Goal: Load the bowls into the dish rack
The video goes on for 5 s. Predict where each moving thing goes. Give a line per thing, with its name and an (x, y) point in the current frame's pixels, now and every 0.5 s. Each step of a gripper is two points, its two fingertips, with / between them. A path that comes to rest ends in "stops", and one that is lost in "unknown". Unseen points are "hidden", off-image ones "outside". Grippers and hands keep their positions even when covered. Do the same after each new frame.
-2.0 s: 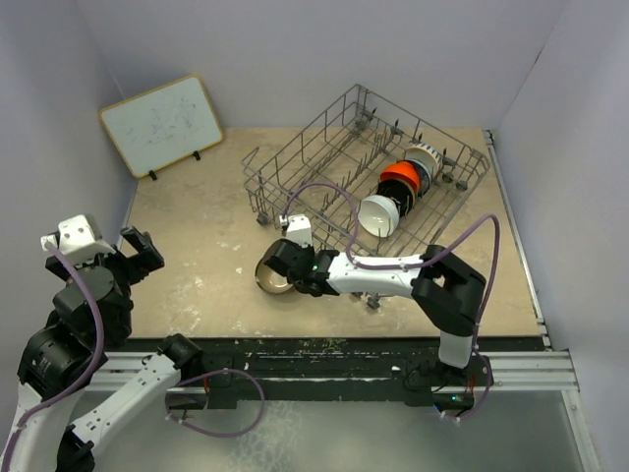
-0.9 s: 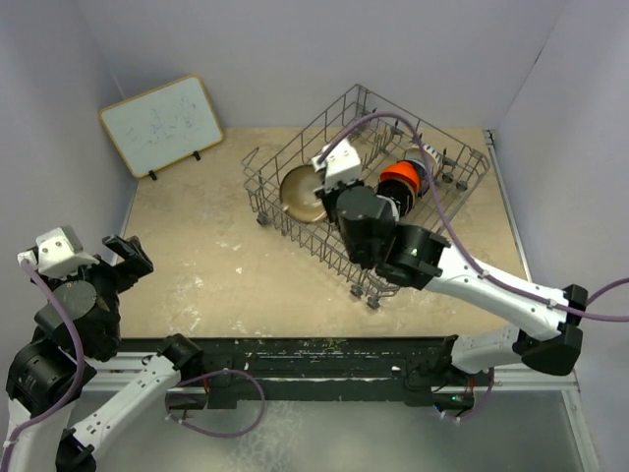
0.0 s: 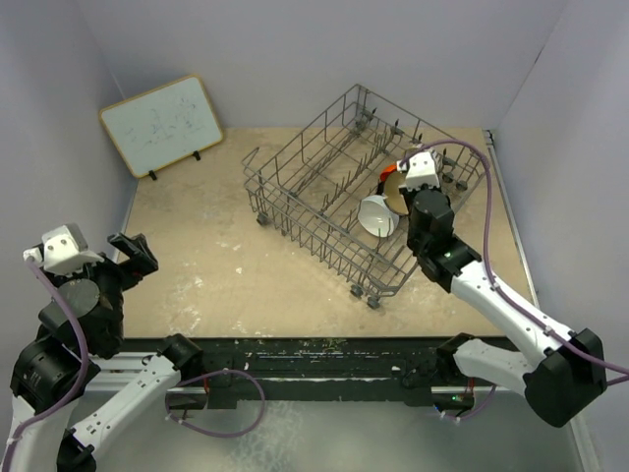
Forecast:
brown patterned bowl with tan inside: (404, 192) (396, 196) (396, 194) (396, 186) (395, 181) (394, 177) (405, 182) (403, 184) (411, 173) (414, 165) (397, 172)
robot's left gripper: (97, 253)/(140, 234) (103, 252)/(146, 234) (110, 248)/(153, 231) (114, 246)/(157, 229) (111, 250)/(154, 233) (111, 253)/(153, 235) (114, 256)/(155, 238) stops
robot's right gripper: (428, 182)/(429, 181) (420, 190)/(421, 190) (421, 186)/(421, 186) (425, 183)/(426, 183) (410, 175)/(410, 175) (415, 174)/(416, 174) (431, 181)/(431, 181) (441, 184)/(442, 184) (442, 169)/(443, 169) (438, 160)/(438, 160) (415, 165)/(415, 165)

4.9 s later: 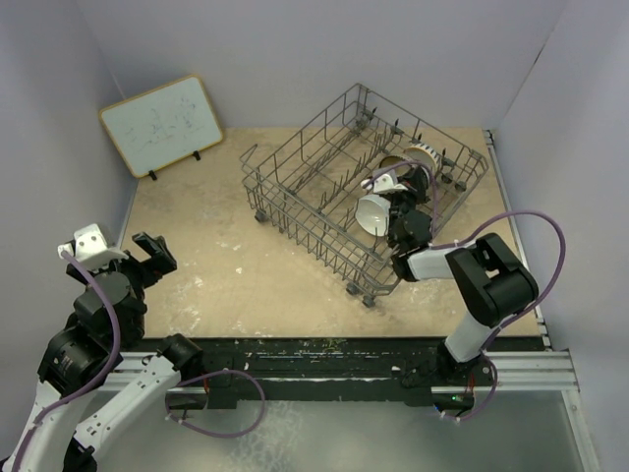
brown patterned bowl with tan inside: (397, 172) (396, 173) (392, 176) (382, 181) (380, 182) (379, 183) (379, 187) (379, 186) (382, 181) (385, 176) (387, 174)
grey wire dish rack: (362, 190) (360, 190) (357, 190) (354, 192) (351, 193) (350, 193) (349, 193) (349, 192) (350, 190) stops
white bowl: (375, 214) (374, 215) (371, 216) (365, 217) (362, 217) (361, 217) (360, 217) (360, 217) (362, 214) stops
blue-grey bowl: (412, 176) (411, 177) (408, 178) (404, 180) (401, 181) (400, 181) (400, 181) (399, 181) hidden hidden hidden
robot's left gripper: (118, 254)/(160, 237) (118, 256)/(160, 239) (118, 258)/(159, 240) (118, 258)/(159, 240) (120, 259)/(161, 242) (121, 259)/(162, 242) (122, 258)/(162, 241) (122, 258)/(162, 241) (121, 258)/(162, 241) (121, 258)/(162, 241) (134, 248)/(175, 234)
robot's right gripper: (417, 165)/(417, 165) (414, 164)/(414, 164) (404, 168)/(404, 168) (394, 172)/(394, 172) (386, 176)/(387, 176) (387, 177)/(391, 175) (383, 178)/(396, 171) (380, 178)/(398, 169) (392, 172)/(411, 163) (399, 168)/(423, 159) (403, 165)/(427, 156)

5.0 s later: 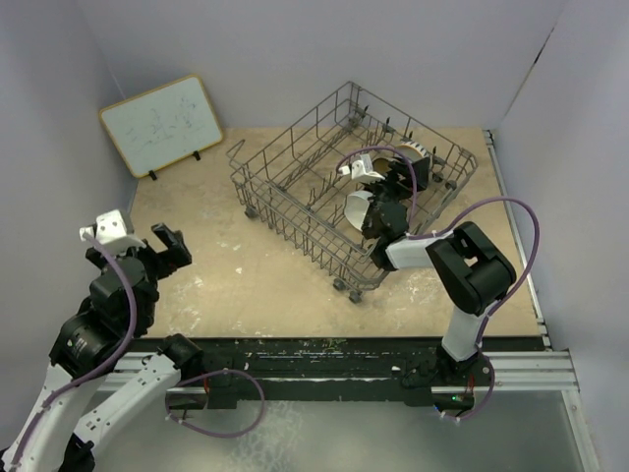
brown patterned bowl with tan inside: (387, 174) (391, 173) (394, 172) (403, 168) (409, 165) hidden (415, 218) stops
robot's left gripper: (137, 245)/(179, 231) (241, 215)/(275, 210) (267, 207)/(297, 197) (271, 210)/(301, 199) (266, 209)/(293, 197) (263, 208)/(288, 195) (252, 206)/(282, 198) (245, 205)/(277, 203) (243, 205)/(275, 204) (242, 208)/(274, 208) (241, 210)/(273, 210)
robot's right gripper: (403, 165)/(428, 156) (408, 165)/(433, 157) (408, 166)/(435, 159) (416, 164)/(443, 158) (419, 161)/(446, 156) (432, 138)/(462, 138) (430, 105)/(472, 102) (400, 199)/(428, 193) (383, 221)/(405, 220) (388, 212)/(406, 212) (395, 215)/(407, 215)

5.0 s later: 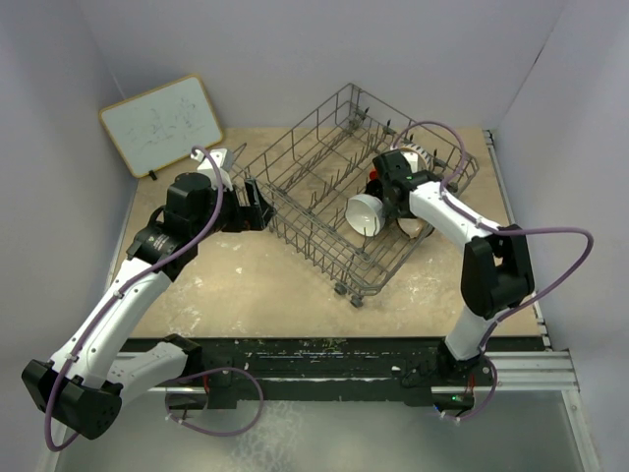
brown patterned bowl with tan inside: (415, 218) (416, 213) (419, 202) (406, 176) (368, 157) (300, 175) hidden hidden hidden hidden hidden
robot's left gripper: (241, 210)/(273, 210) (239, 211)/(272, 211) (235, 214)/(268, 213) (229, 210)/(264, 209) (215, 208)/(251, 206) (146, 203)/(191, 196) (80, 227)/(129, 213) (84, 236)/(132, 222) (93, 238)/(141, 224) (97, 237)/(144, 224) (174, 238)/(207, 230)
robot's right gripper: (395, 214)/(407, 215) (399, 216)/(399, 216) (401, 195)/(401, 195) (390, 165)/(391, 165) (353, 152)/(354, 152) (287, 173)/(287, 173) (240, 257)/(240, 257) (250, 275)/(251, 275) (242, 281)/(246, 278) (231, 278)/(249, 264) (294, 208)/(321, 200)

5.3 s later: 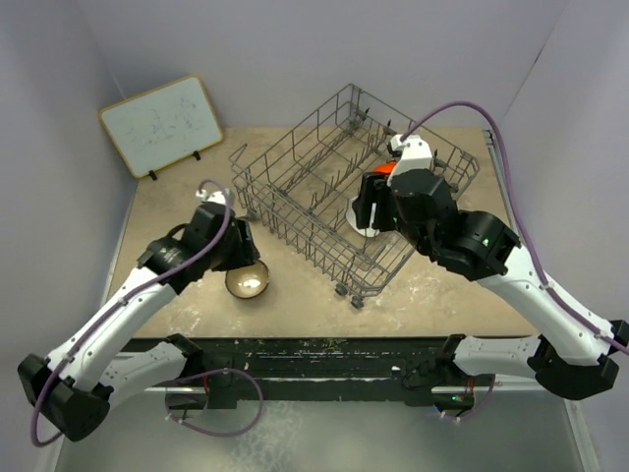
brown patterned bowl with tan inside: (247, 278) (247, 278) hidden hidden hidden hidden hidden (365, 154) (366, 168) (370, 181) (370, 187)
robot's left gripper: (237, 258)/(257, 254) (262, 264)/(282, 262) (251, 287)/(266, 287) (261, 285)/(264, 285) (258, 291)/(259, 291) (269, 276)/(270, 276) (321, 183)/(322, 183) (382, 153)/(382, 153) (383, 162)/(383, 162) (377, 172)/(377, 172) (378, 174)/(378, 174)
robot's right gripper: (355, 201)/(384, 198) (370, 209)/(400, 206) (369, 214)/(399, 210) (371, 210)/(401, 206) (374, 209)/(404, 206) (376, 208)/(406, 205) (401, 187)/(436, 185) (419, 188)/(455, 187) (442, 202)/(480, 202) (434, 208)/(472, 207) (429, 209)/(468, 207)

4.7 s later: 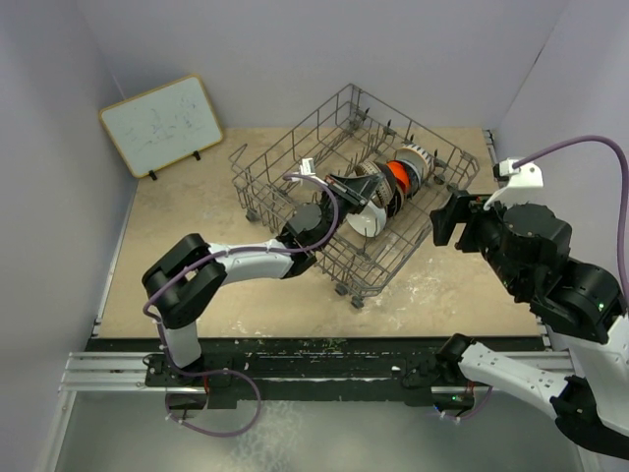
brown patterned bowl with tan inside: (374, 184) (368, 188) (363, 192) (346, 180) (344, 161) (381, 166) (389, 156) (391, 164) (383, 145) (379, 131) (371, 132)
robot's left gripper: (380, 173)/(380, 173) (373, 175)/(373, 175) (366, 181)/(367, 180) (330, 164)/(330, 164) (350, 148)/(350, 148) (392, 158)/(392, 158) (397, 144)/(397, 144) (401, 154)/(401, 154) (388, 123)/(389, 122) (388, 117)/(388, 117) (371, 114)/(371, 114)
robot's right gripper: (432, 209)/(471, 208) (428, 209)/(467, 207) (425, 207)/(463, 205) (420, 205)/(458, 202) (418, 201)/(458, 198) (437, 197)/(479, 196) (446, 199)/(488, 198) (454, 198)/(497, 198) (455, 194)/(498, 193) stops

